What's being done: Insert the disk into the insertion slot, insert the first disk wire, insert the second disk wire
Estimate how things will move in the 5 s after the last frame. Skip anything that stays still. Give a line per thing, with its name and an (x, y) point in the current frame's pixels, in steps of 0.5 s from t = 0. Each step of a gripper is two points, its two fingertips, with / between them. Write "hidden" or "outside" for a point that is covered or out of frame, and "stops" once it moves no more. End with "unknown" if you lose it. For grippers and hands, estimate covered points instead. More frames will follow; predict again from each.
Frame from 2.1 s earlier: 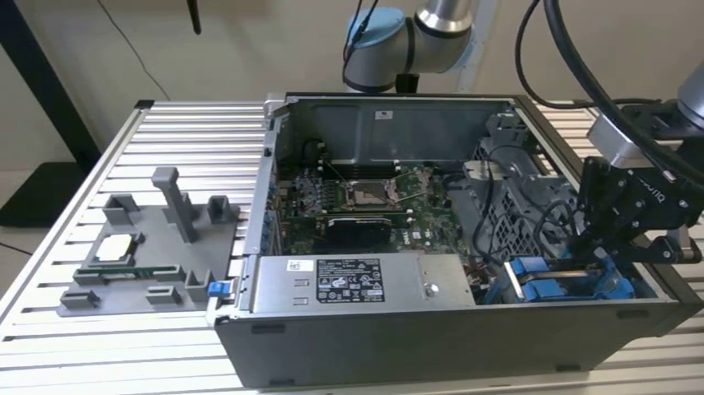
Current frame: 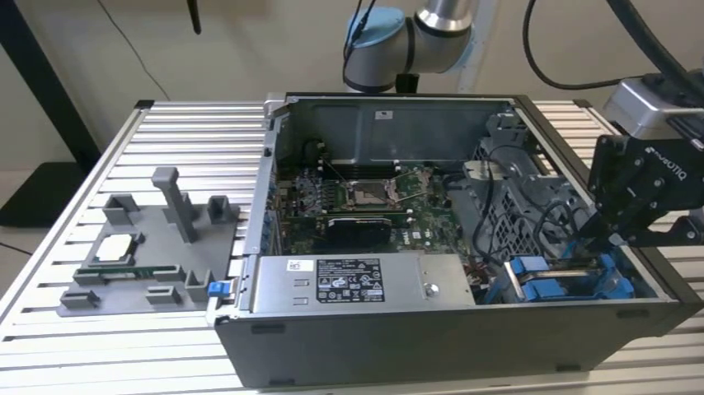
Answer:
blue disk cable: (576, 234) (576, 234) (578, 234) (582, 239) (586, 244) stops
gripper: (578, 203)/(626, 269) (578, 202)/(626, 269) (578, 198)/(627, 264) (579, 193)/(627, 258) (582, 190)/(630, 254) (586, 186)/(635, 249) (590, 182)/(640, 244) (594, 182)/(643, 244) (591, 183)/(640, 245) (588, 183)/(636, 245) (585, 181)/(631, 243)

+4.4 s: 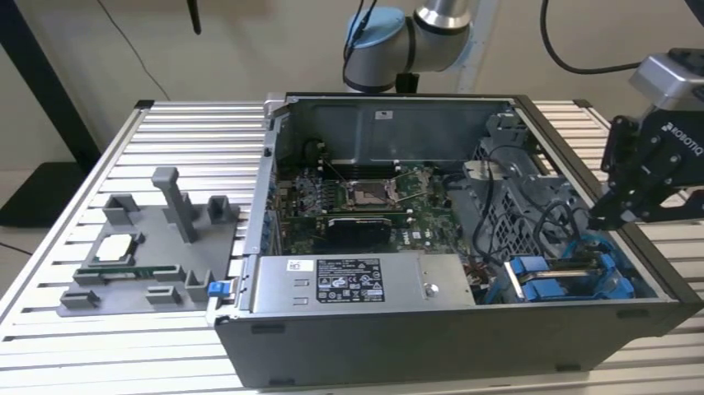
gripper: (589, 183)/(637, 245) (586, 181)/(631, 243) (584, 180)/(628, 242) (586, 180)/(628, 242) (584, 183)/(626, 245) (584, 184)/(626, 246) (584, 184)/(626, 246) (584, 184)/(626, 246) (585, 183)/(626, 246) (596, 221)/(596, 221) (586, 185)/(628, 247)

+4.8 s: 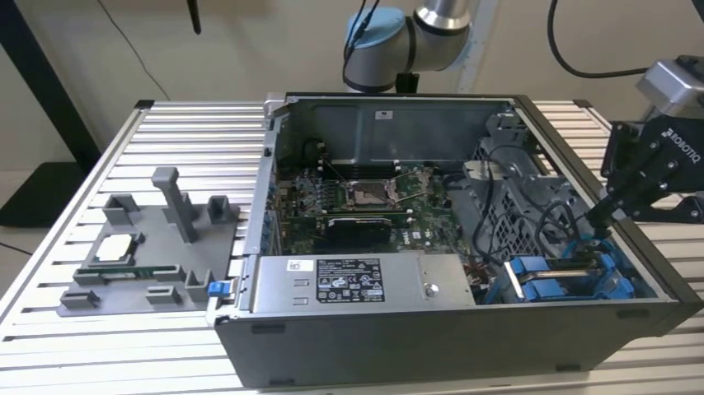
gripper: (592, 208)/(607, 230) (588, 185)/(632, 247) (591, 185)/(637, 248) (591, 188)/(636, 252) (589, 191)/(634, 255) (601, 228)/(601, 228) (601, 228)/(601, 228) (601, 228)/(601, 228) (604, 224)/(604, 224) (603, 218)/(603, 218) (599, 213)/(599, 213)

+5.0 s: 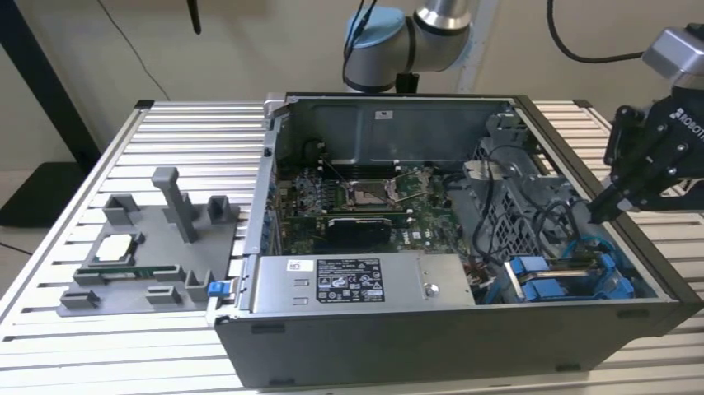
black disk cable: (556, 221) (553, 220) (548, 220) (539, 221) (536, 224) (535, 226) (535, 228) stops
gripper: (599, 213)/(599, 213) (590, 211)/(590, 211) (577, 211)/(577, 211) (562, 213)/(562, 213) (554, 217)/(554, 217) (548, 224)/(548, 224) (547, 227)/(547, 227) (557, 228)/(557, 228) (559, 231)/(559, 231) (557, 237)/(557, 237) (557, 242)/(557, 242)

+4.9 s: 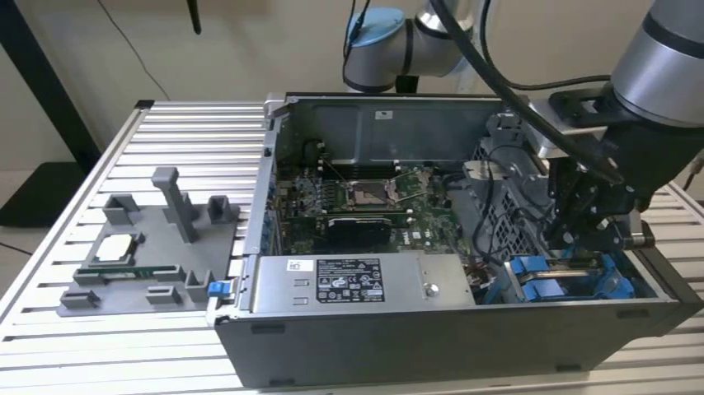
gripper: (556, 241)/(556, 241) (559, 242)/(559, 242) (559, 242)/(559, 242) (563, 246)/(563, 246) (567, 249)/(567, 249) stops

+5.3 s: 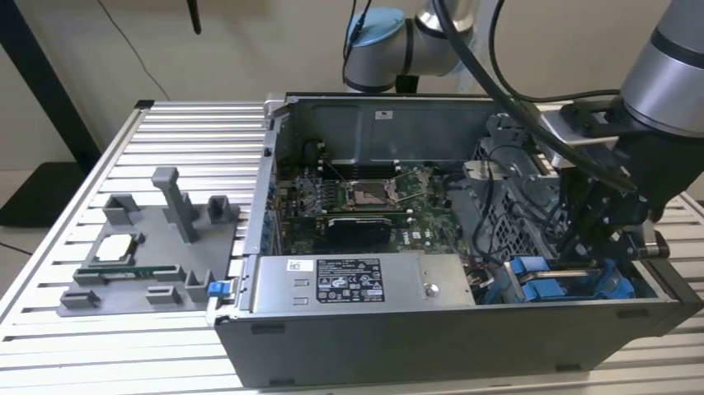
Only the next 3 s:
gripper: (569, 253)/(569, 253) (567, 255)/(567, 255) (555, 216)/(595, 282) (561, 207)/(603, 273) (567, 199)/(611, 265) (570, 193)/(616, 260) (575, 186)/(622, 253)

